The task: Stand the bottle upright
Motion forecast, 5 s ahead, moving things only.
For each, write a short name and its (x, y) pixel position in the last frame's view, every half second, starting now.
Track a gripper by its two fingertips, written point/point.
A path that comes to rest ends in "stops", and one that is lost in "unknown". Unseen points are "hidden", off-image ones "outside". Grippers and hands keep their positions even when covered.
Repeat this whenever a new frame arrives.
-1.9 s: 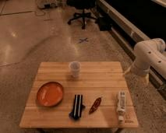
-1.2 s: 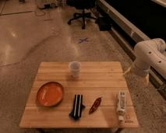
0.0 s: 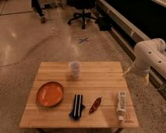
robot's right gripper: (142, 84)/(122, 76) (142, 84)/(122, 76) (141, 90)/(120, 81) (142, 100)/(121, 90) (140, 105)/(120, 97) (137, 109)/(117, 102) (136, 110)/(116, 103) (133, 113)/(113, 106) (129, 114)/(110, 108) (127, 112)/(109, 106) (127, 110)/(111, 105)

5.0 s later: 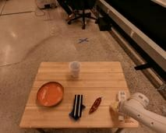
small white-labelled bottle: (121, 106) (121, 106) (121, 106) (122, 105) (127, 103) (129, 103) (131, 104) (133, 105) (133, 105) (130, 107) (126, 108)
robot's right gripper: (127, 110)/(111, 105) (121, 109)/(115, 107) (118, 110)/(117, 109) (120, 108)/(118, 108) (124, 107)/(123, 107) (125, 107)/(124, 106) (126, 106)/(125, 105) (127, 106)/(126, 105) (127, 106)/(126, 105) (123, 107)/(122, 106) (119, 108)/(118, 106)

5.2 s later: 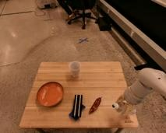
small white-labelled bottle: (124, 108) (123, 106) (124, 104) (125, 101) (124, 101) (121, 102) (119, 104) (117, 105) (118, 106) (118, 107) (118, 108)
robot's right gripper: (117, 107)/(117, 106) (117, 104)/(117, 102) (118, 100)/(118, 99) (120, 95)/(120, 94) (120, 95)/(121, 94) (118, 97)/(118, 96) (116, 97)/(116, 96) (113, 103)/(116, 93) (113, 109)/(120, 93) (114, 112)/(120, 96) (115, 113)/(120, 97)

